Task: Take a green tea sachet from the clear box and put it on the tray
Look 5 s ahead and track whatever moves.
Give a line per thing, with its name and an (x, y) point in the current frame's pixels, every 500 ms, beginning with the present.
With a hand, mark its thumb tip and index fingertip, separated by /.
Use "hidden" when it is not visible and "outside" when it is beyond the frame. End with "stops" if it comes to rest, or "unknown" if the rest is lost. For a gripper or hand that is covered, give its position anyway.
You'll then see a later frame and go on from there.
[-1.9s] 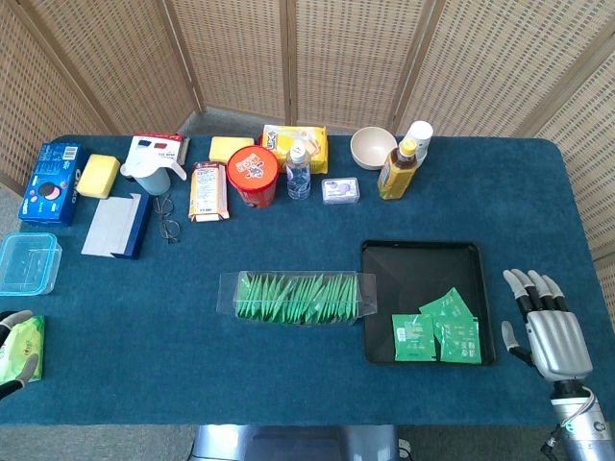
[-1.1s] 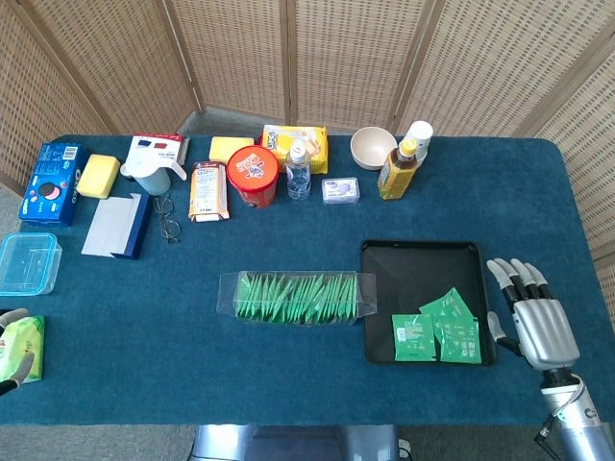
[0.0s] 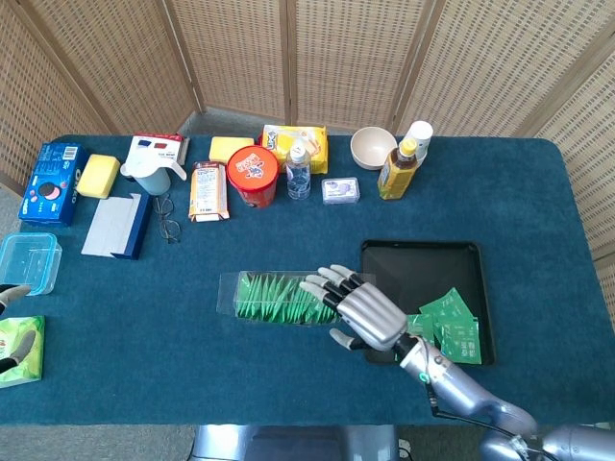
green tea sachet: (283, 299) (283, 299) (282, 299) (284, 304) (285, 308) stops
left robot hand: (33, 332)/(30, 287) (29, 335)/(26, 291) (29, 335)/(25, 292) (29, 335)/(25, 292) (26, 337)/(22, 294) (23, 337)/(20, 295) (22, 339)/(17, 296) (24, 334)/(20, 292) (25, 330)/(21, 287) stops
right robot hand: (332, 331)/(301, 284) (321, 311)/(290, 266) (322, 289)/(299, 261) (325, 271)/(314, 267) (324, 263)/(318, 266) (325, 254)/(310, 243) (326, 239)/(304, 210) (322, 254)/(298, 226) (314, 317)/(284, 290) (302, 318)/(278, 296) (302, 315)/(277, 295)

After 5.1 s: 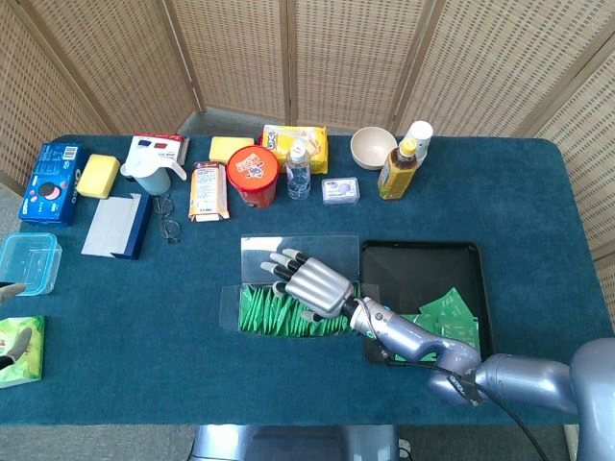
green tea sachet: (284, 311) (284, 311) (284, 311) (283, 314) (282, 316) (282, 309) (289, 297) (315, 283) (363, 284) (401, 296) (413, 290)
right robot hand: (303, 314)/(277, 294) (299, 316)/(274, 297) (298, 315)/(278, 302) (295, 319)/(282, 309) (293, 321)/(282, 312) (293, 314)/(284, 305) (311, 299)/(300, 289) (341, 291)/(333, 279) (389, 296)/(382, 283) (425, 308)/(419, 295) (438, 303)/(431, 291)

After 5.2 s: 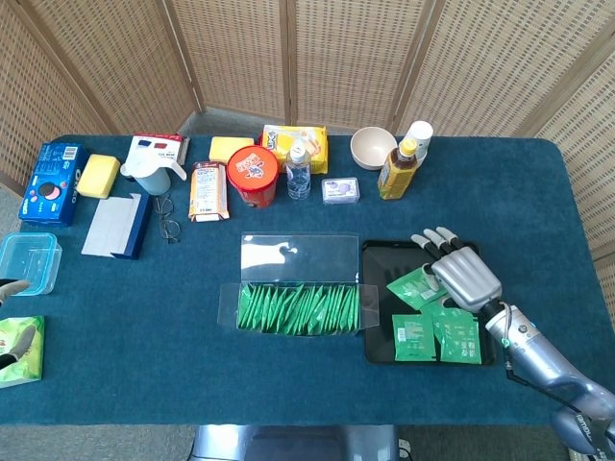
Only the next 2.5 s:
green tea sachet: (418, 287) (413, 289) (399, 290) stops
left robot hand: (33, 327)/(30, 283) (33, 326)/(29, 283) (32, 329)/(28, 286) (33, 344)/(30, 301) (39, 364)/(37, 322) (43, 370)/(40, 330)
right robot hand: (443, 302)/(435, 289) (443, 299)/(428, 267) (443, 291)/(420, 229) (465, 291)/(455, 228) (501, 310)/(505, 250) (520, 334)/(531, 278)

